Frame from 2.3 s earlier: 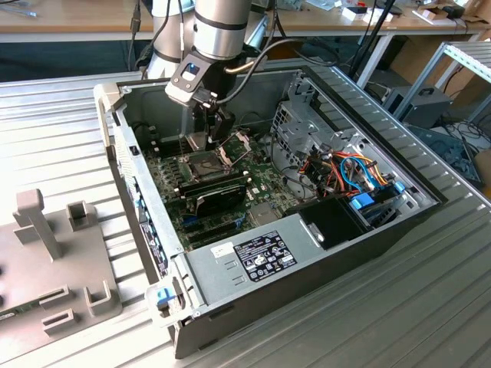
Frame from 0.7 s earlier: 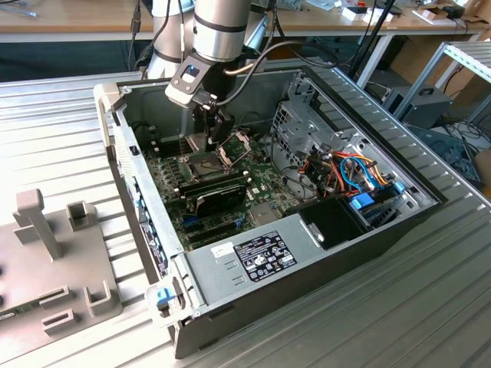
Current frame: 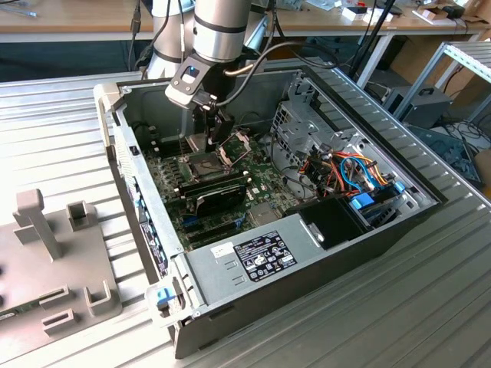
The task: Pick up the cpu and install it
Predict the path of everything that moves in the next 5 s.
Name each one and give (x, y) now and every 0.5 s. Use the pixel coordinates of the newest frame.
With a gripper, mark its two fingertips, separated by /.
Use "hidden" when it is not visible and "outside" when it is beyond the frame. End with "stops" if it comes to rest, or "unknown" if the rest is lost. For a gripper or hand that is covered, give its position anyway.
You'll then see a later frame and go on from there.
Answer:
silver square CPU: (198, 142) (198, 142) (198, 142) (200, 144) (201, 145) (202, 147) (203, 148) (203, 148) (203, 148) (203, 151) (204, 152)
gripper: (210, 148)/(200, 134) (210, 148)/(200, 134) (210, 149)/(200, 134) (209, 151)/(199, 137) (212, 153)/(202, 138) (214, 153)/(204, 139) (214, 153)/(204, 139) (214, 154)/(204, 139) (214, 154)/(204, 139) (213, 157)/(204, 142) (214, 158)/(204, 144)

